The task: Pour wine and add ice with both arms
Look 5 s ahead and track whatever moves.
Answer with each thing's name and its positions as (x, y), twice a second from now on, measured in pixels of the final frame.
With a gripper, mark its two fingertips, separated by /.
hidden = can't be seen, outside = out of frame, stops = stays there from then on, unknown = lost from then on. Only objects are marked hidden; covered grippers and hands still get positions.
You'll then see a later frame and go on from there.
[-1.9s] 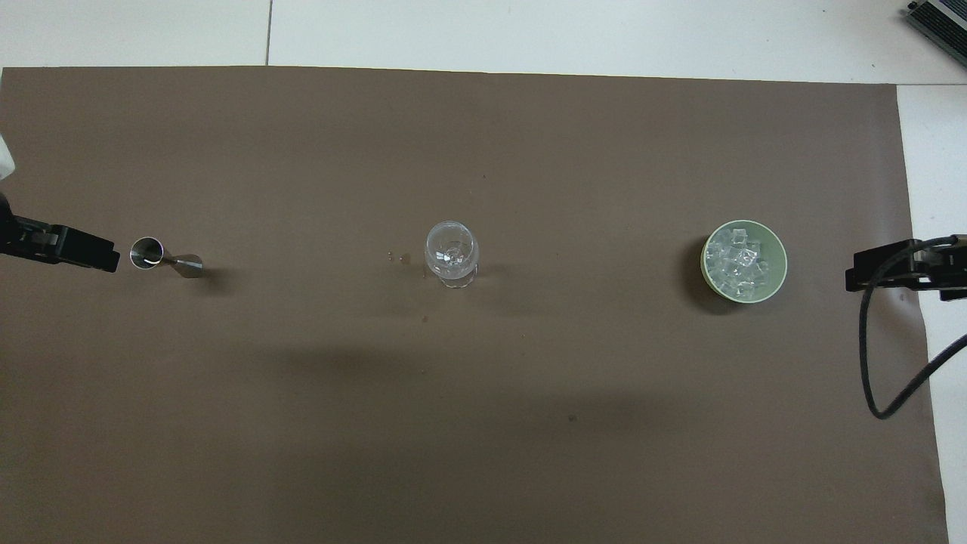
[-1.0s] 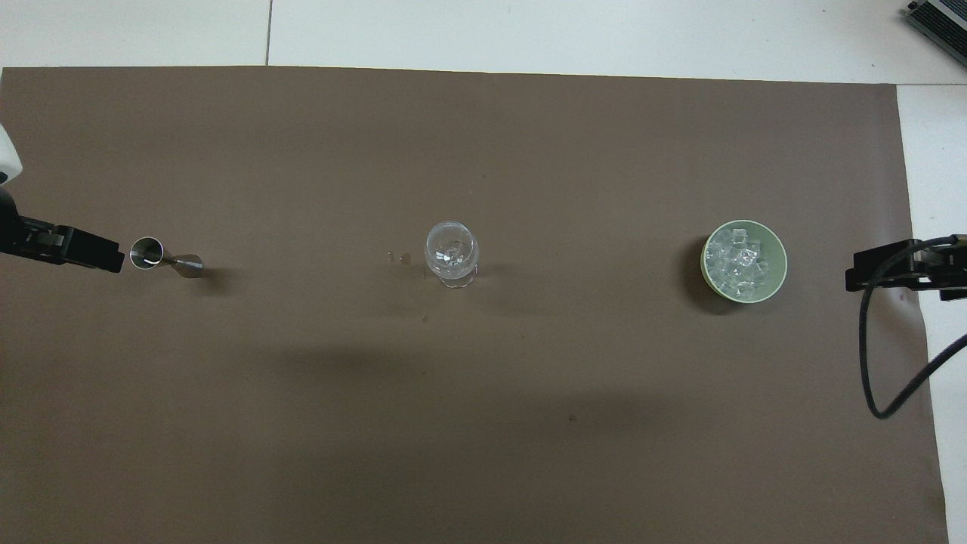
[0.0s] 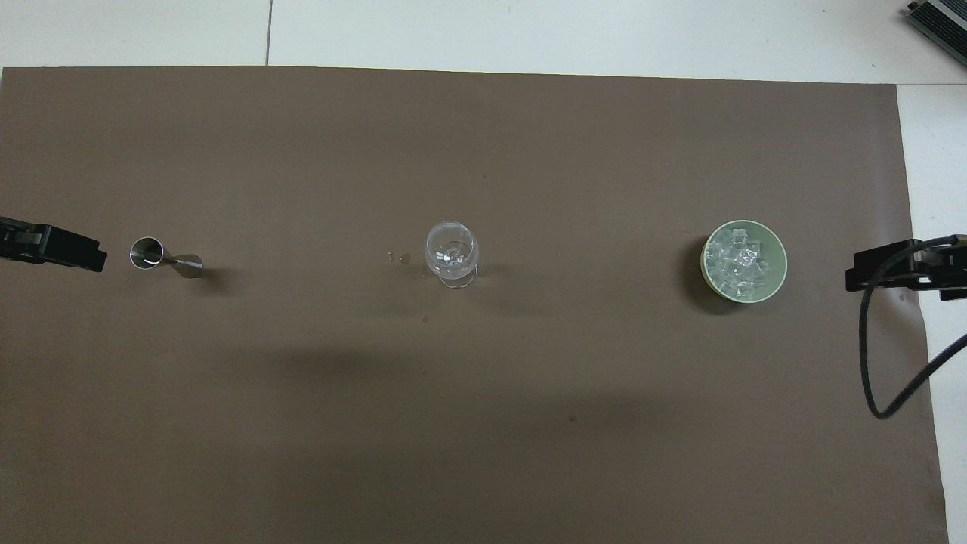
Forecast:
robot's left gripper: (80, 262)/outside (59, 263)/outside (55, 275)/(17, 330) (61, 254)/(47, 321) (63, 253)/(62, 319) (85, 248)/(91, 307) (99, 243)/(110, 298) (110, 247)/(122, 300) (110, 243)/(122, 296) (112, 241)/(124, 294) (130, 246)/(139, 298)

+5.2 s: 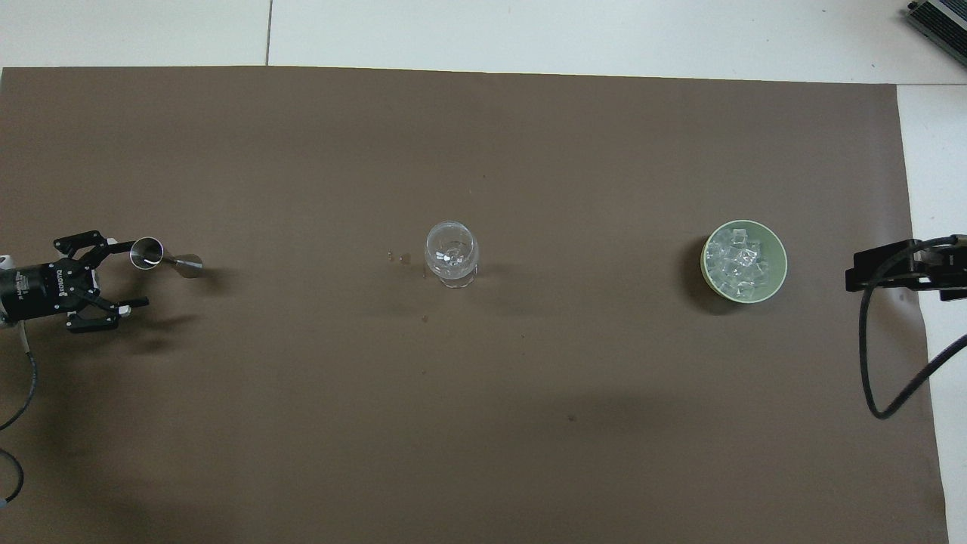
robot's left gripper: (136, 247)/(145, 298) (143, 244)/(150, 294) (157, 239)/(164, 289) (163, 239)/(170, 290) (164, 240)/(172, 289) (168, 239)/(176, 283) (171, 242)/(178, 279) (174, 245)/(179, 276) (177, 251)/(181, 271) stops

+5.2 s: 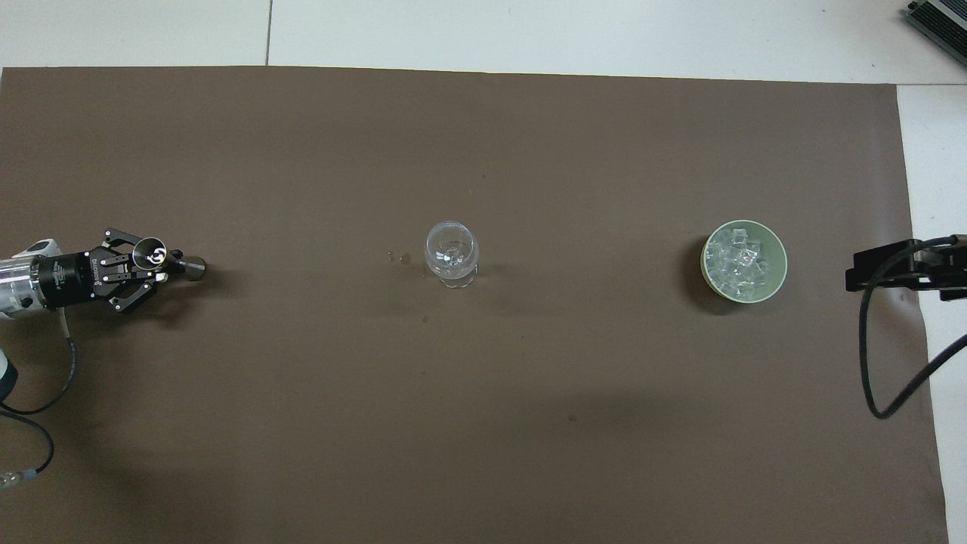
steel jigger: (169, 260) (180, 249) (201, 230) (260, 195) (282, 196) (308, 202) (331, 205) (346, 208) (366, 212) (387, 217) (394, 220)
robot's left gripper: (180, 254)/(182, 266) (200, 238)/(201, 250) (236, 209)/(239, 221) (275, 187)/(278, 199) (292, 192)/(296, 204) (319, 193)/(325, 206) (331, 202)/(338, 214) (354, 204)/(361, 217) (363, 207)/(371, 219) (382, 214)/(390, 226) (385, 212)/(393, 225)

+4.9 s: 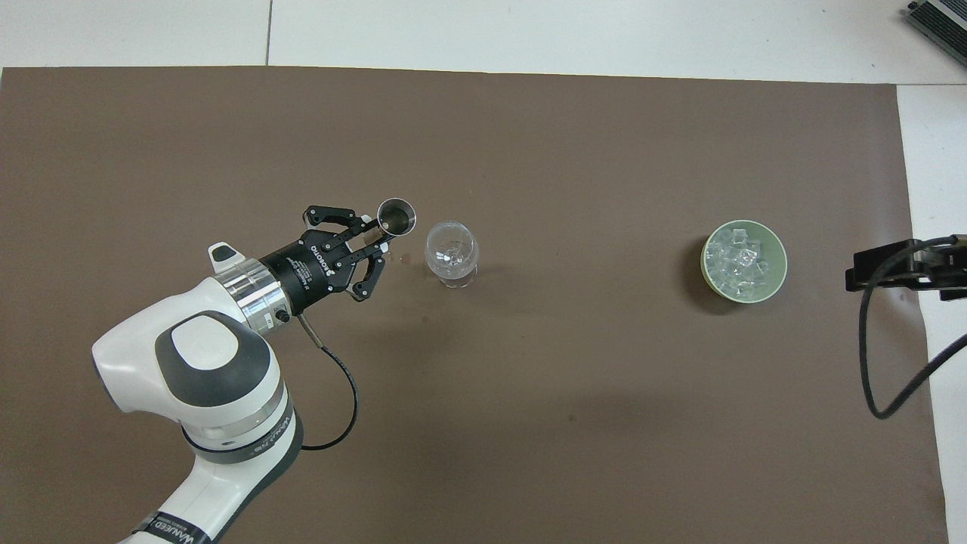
steel jigger: (393, 219) (397, 221) (403, 222) (407, 224) stops
robot's left gripper: (385, 213)/(393, 225) (386, 211)/(393, 224) (392, 211)/(399, 224) (392, 210)/(398, 223) (398, 205)/(404, 219) (396, 204)/(401, 217) (400, 203)/(404, 216) stops

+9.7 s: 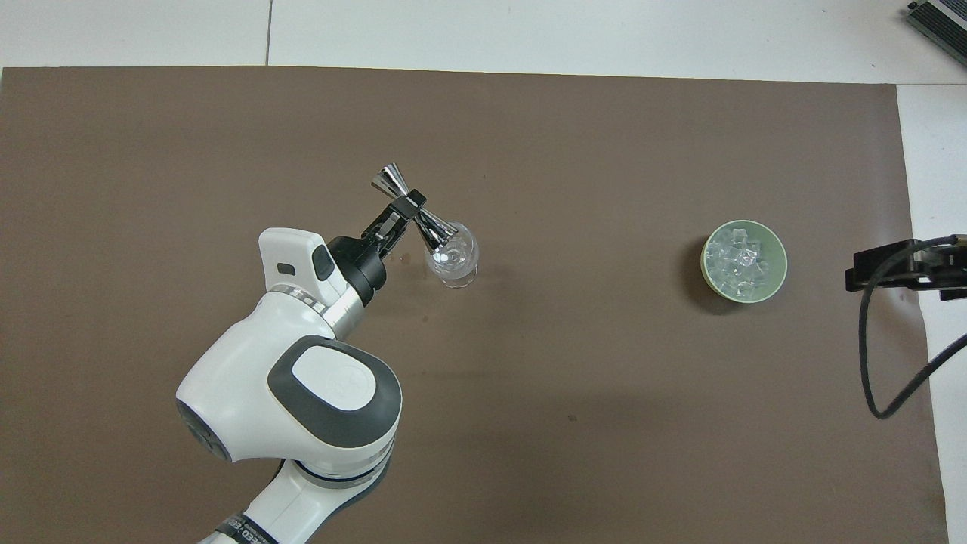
steel jigger: (416, 207) (406, 201) (353, 195) (279, 194) (192, 223) (161, 254) (150, 261) stops
robot's left gripper: (417, 192)/(411, 201) (410, 188)/(406, 198) (334, 160)/(337, 173) (257, 183)/(263, 197) (194, 203)/(203, 218) (172, 245)/(179, 258) (162, 252)/(167, 264) (164, 251)/(169, 263) (158, 255)/(162, 266) (163, 257)/(167, 268) (161, 263)/(164, 275)
robot's right gripper: (941, 288)/(854, 280) (941, 288)/(854, 280) (941, 288)/(854, 280) (941, 288)/(854, 280) (941, 288)/(854, 280) (940, 280)/(853, 271) (873, 256)/(799, 254) (818, 256)/(757, 273) (791, 251)/(742, 280) (766, 237)/(725, 274) (761, 237)/(724, 275)

